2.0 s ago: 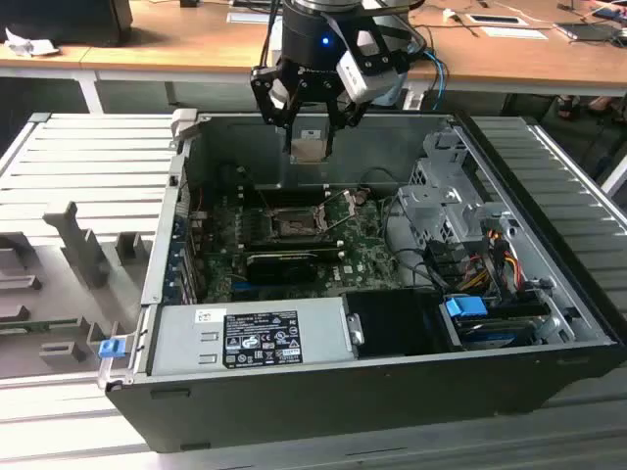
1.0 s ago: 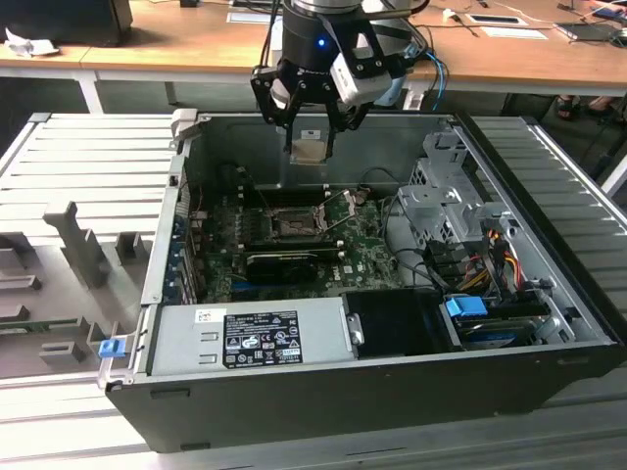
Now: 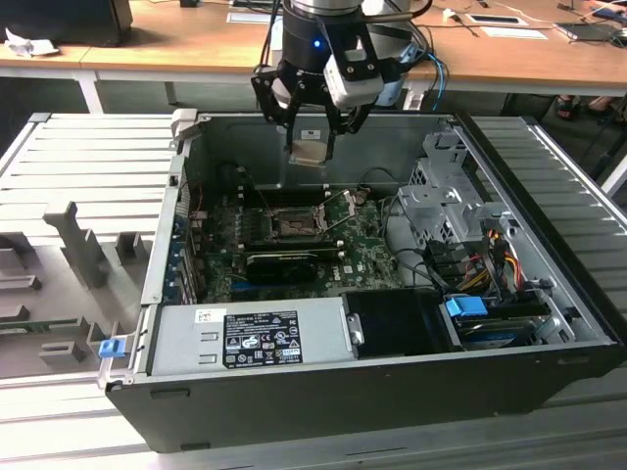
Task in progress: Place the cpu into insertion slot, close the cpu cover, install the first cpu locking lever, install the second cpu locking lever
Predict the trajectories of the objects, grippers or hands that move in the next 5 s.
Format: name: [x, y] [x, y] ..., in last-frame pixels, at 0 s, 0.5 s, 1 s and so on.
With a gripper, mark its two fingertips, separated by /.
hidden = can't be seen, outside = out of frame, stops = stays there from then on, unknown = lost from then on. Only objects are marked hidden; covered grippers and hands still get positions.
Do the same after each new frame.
gripper: [327, 155]/[293, 151] [328, 156]/[295, 150] [329, 158]/[297, 149] [330, 159]/[298, 149] [330, 161]/[300, 149] [330, 162]/[301, 149] [330, 164]/[303, 149] [330, 165]/[305, 149] [330, 166]/[306, 150] stops

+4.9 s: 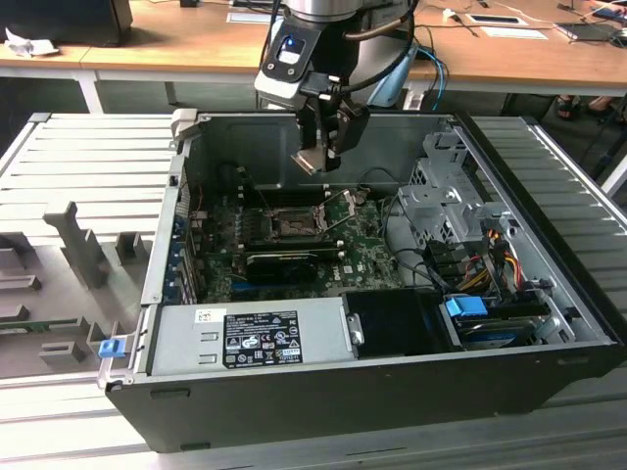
silver CPU chip: [315, 160] [316, 161] [317, 162] [318, 164] [319, 165] [320, 166] [320, 167] [318, 170] [317, 173] [315, 176] [314, 182]
gripper: [330, 169]/[310, 151] [329, 171]/[312, 151] [328, 173]/[315, 153] [327, 175]/[317, 154] [326, 177]/[319, 156] [325, 178]/[321, 157] [323, 180]/[323, 158] [321, 181]/[324, 160] [319, 185]/[321, 164] [319, 189]/[319, 167] [319, 191]/[316, 169]

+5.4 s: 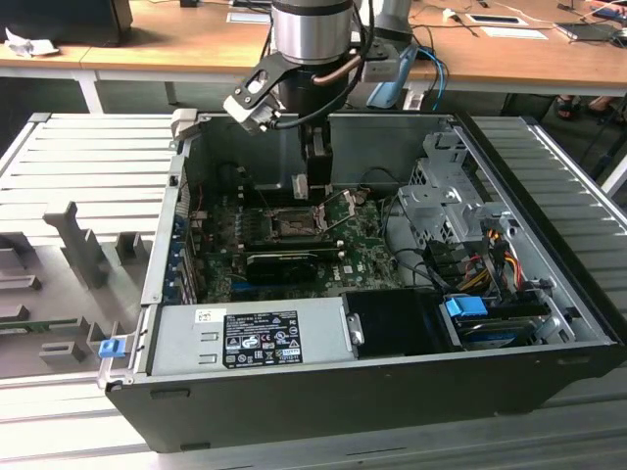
silver CPU chip: [312, 186] [311, 196] [309, 201] [308, 206] [307, 210] [305, 211] [304, 213] [302, 215] [300, 216] stops
gripper: [317, 200]/[313, 179] [316, 209]/[313, 187] [314, 215]/[311, 193] [311, 221]/[309, 200] [310, 223]/[308, 202] [309, 225]/[307, 204] [307, 226]/[304, 205] [303, 226]/[301, 206] [302, 231]/[300, 211] stops

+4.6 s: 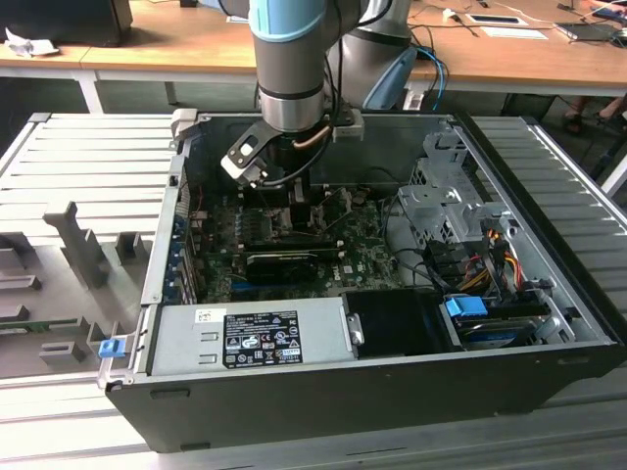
gripper: [301, 231]/[298, 211] [300, 233]/[297, 214] [299, 236]/[297, 216] [299, 237]/[297, 214] [300, 236]/[297, 213] [300, 232]/[297, 208] [300, 225]/[298, 209] [299, 219]/[299, 217] [299, 216]/[299, 216] [302, 216]/[302, 215] [305, 216]/[305, 215]

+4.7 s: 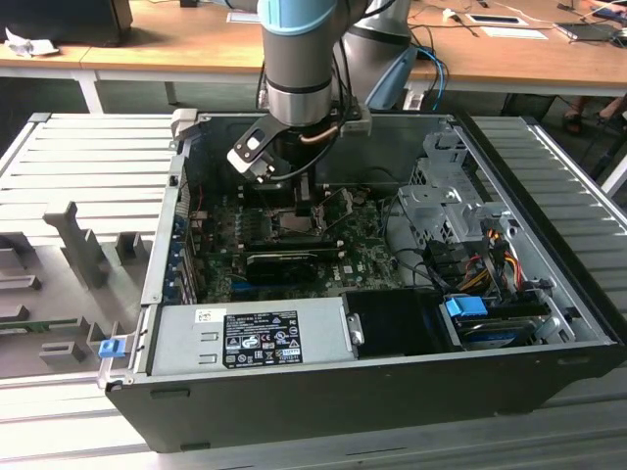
gripper: [304, 216]/[304, 216] [305, 216]/[305, 215] [306, 207]/[306, 207] [309, 201]/[309, 201] [310, 198]/[310, 198] [314, 198]/[314, 197] [317, 198]/[317, 197] [320, 197]/[320, 197] [326, 197]/[326, 197] [331, 197]/[331, 197] [338, 196]/[338, 196]

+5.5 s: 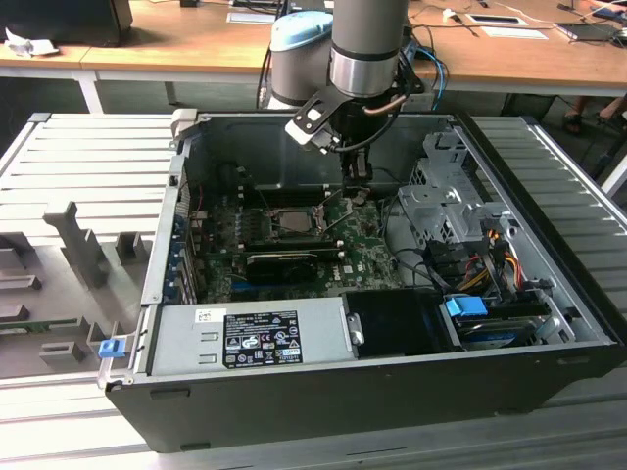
metal CPU socket cover: [334, 210] [334, 210] [334, 209] [333, 209] [330, 208] [326, 208] [323, 208] [319, 208] [314, 210] [308, 214] [302, 217]
gripper: [350, 196]/[350, 196] [360, 197]/[360, 196] [366, 201]/[366, 201] [359, 201]/[359, 201] [355, 201]/[355, 201] [350, 202]/[350, 201] [343, 202]/[343, 202] [332, 202]/[332, 202] [320, 203]/[320, 203] [311, 211]/[311, 211] [300, 212]/[300, 212]

